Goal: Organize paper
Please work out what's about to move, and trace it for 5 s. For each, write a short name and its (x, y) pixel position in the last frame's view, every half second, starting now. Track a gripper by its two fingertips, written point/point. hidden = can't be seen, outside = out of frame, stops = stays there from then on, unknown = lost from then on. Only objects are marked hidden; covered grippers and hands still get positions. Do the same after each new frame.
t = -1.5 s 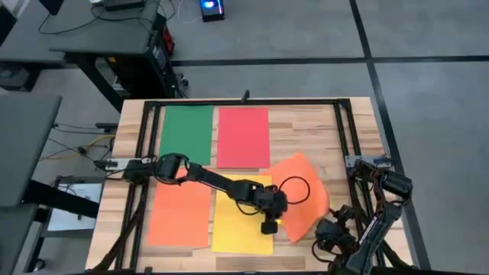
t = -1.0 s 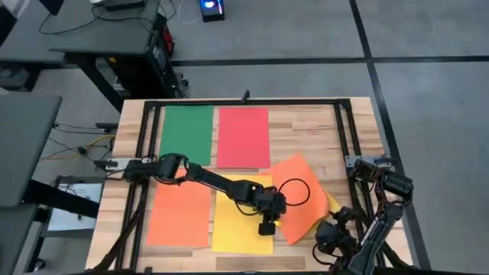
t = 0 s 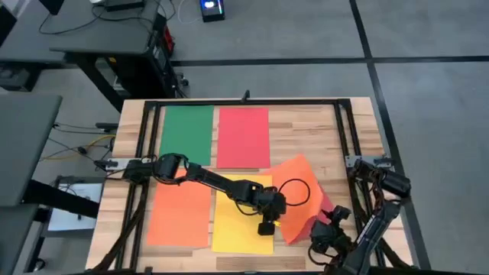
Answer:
right gripper: (321, 209)/(314, 222) (313, 216)/(304, 228) (305, 222)/(294, 233) (305, 226)/(298, 238) (306, 230)/(301, 244) (288, 234)/(290, 244) (287, 231)/(290, 241) (295, 221)/(295, 228) stops

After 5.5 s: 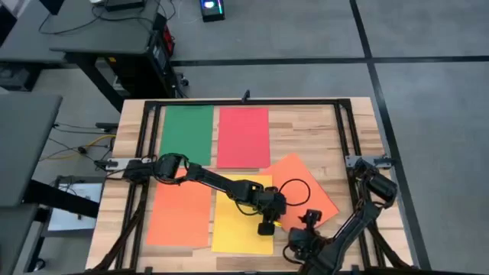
orange paper sheet: (296, 194) (296, 195) (296, 194) (297, 192) (299, 190) (296, 190) (291, 186) (290, 183) (289, 180) (292, 170) (290, 172)
green paper sheet: hidden hidden hidden hidden hidden hidden hidden (290, 183) (289, 181) (292, 170) (290, 173)
left gripper: (280, 206)/(278, 211) (280, 206)/(278, 211) (280, 206)/(278, 211) (282, 205)/(281, 210) (282, 208)/(281, 212) (267, 218)/(265, 221) (246, 201)/(245, 204) (235, 199)/(235, 202) (233, 199)/(233, 202) (239, 201)/(238, 204) (240, 201)/(239, 204)
right gripper: (298, 217)/(297, 227) (300, 220)/(299, 228) (295, 227)/(297, 230) (300, 225)/(302, 228) (307, 220)/(308, 223) (304, 214)/(305, 217) (295, 199)/(295, 202) (291, 178)/(292, 180) (301, 172)/(301, 175) (307, 162)/(306, 164) (301, 160)/(300, 163)

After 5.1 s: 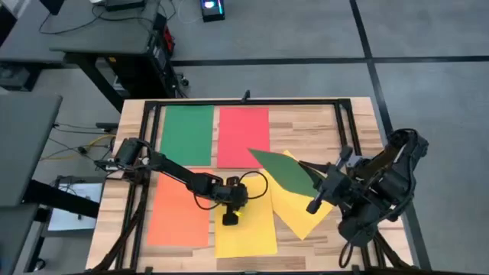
orange paper sheet: (290, 173) (294, 179) (301, 193) (306, 208) (307, 214) (307, 218) stops
green paper sheet: (290, 174) (294, 180) (301, 194) (306, 210) (307, 215) (308, 220) (310, 220) stops
left gripper: (240, 201)/(239, 204) (240, 201)/(239, 204) (251, 204)/(251, 206) (260, 204)/(259, 208) (273, 203)/(271, 212) (283, 201)/(280, 214) (283, 197)/(281, 210) (283, 193)/(281, 205) (284, 198)/(282, 209) (284, 201)/(282, 211) (284, 204)/(283, 210)
right gripper: (299, 160)/(299, 163) (294, 161)/(294, 163) (292, 176)/(292, 178) (288, 197)/(288, 199) (285, 207)/(285, 209) (282, 215)/(282, 217) (280, 212)/(280, 215) (278, 210)/(278, 212) stops

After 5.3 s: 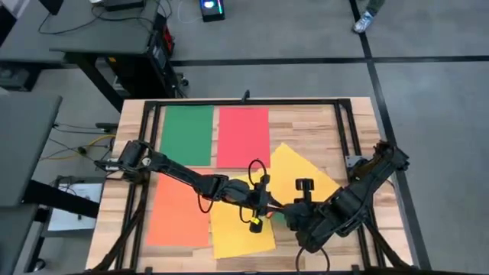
orange paper sheet: (310, 216) (310, 216) (309, 215) (308, 214) (308, 214) (309, 213) (309, 214) (308, 214) (305, 215) (292, 213) (278, 203)
green paper sheet: (312, 218) (312, 218) (312, 218) (312, 218) (313, 218) (314, 218) (318, 220) stops
left gripper: (284, 206)/(283, 210) (286, 209)/(285, 213) (288, 211)/(286, 215) (290, 213)/(286, 218) (295, 214)/(288, 221) (302, 215)/(298, 223) (302, 217)/(300, 222) (301, 218)/(299, 220) (301, 220)/(300, 222) (291, 217)/(290, 220) (266, 215)/(265, 218)
right gripper: (277, 209)/(277, 211) (278, 209)/(278, 212) (280, 210)/(280, 212) (280, 210)/(281, 213) (281, 209)/(281, 214) (283, 212)/(282, 218) (290, 219)/(287, 226) (298, 223)/(293, 229) (300, 222)/(296, 227) (295, 214)/(295, 220) (285, 205)/(289, 212)

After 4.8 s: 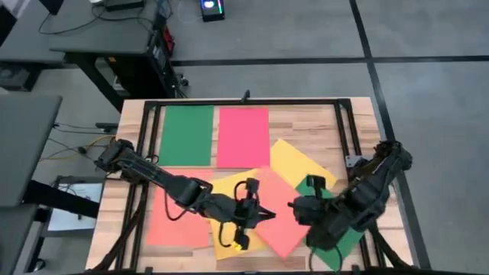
orange paper sheet: (278, 209) (278, 195) (278, 195) (278, 195) (278, 195) (277, 195) (274, 196) stops
red paper sheet: (278, 210) (276, 204) (276, 204) (276, 204) (276, 204) (275, 204) (271, 204) stops
left gripper: (276, 215)/(275, 217) (251, 215)/(250, 218) (245, 185)/(244, 188) (247, 178)/(245, 181) (248, 171)/(245, 175) (250, 167)/(247, 171) (251, 166)/(248, 170) (253, 165)/(249, 170) (259, 163)/(254, 168) stops
right gripper: (288, 203)/(291, 212) (280, 208)/(286, 213) (281, 161)/(284, 172) (280, 171)/(282, 179) (278, 181)/(280, 186) (277, 187)/(278, 190) stops

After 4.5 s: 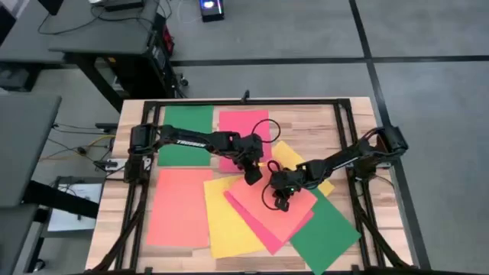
right gripper: (275, 188)/(277, 191) (275, 188)/(277, 191) (275, 188)/(277, 191) (275, 188)/(277, 191) (275, 188)/(277, 191) (275, 188)/(277, 191) (276, 187)/(277, 191) (279, 181)/(280, 186) (283, 171)/(283, 179) (286, 164)/(284, 173) (285, 167)/(282, 174)

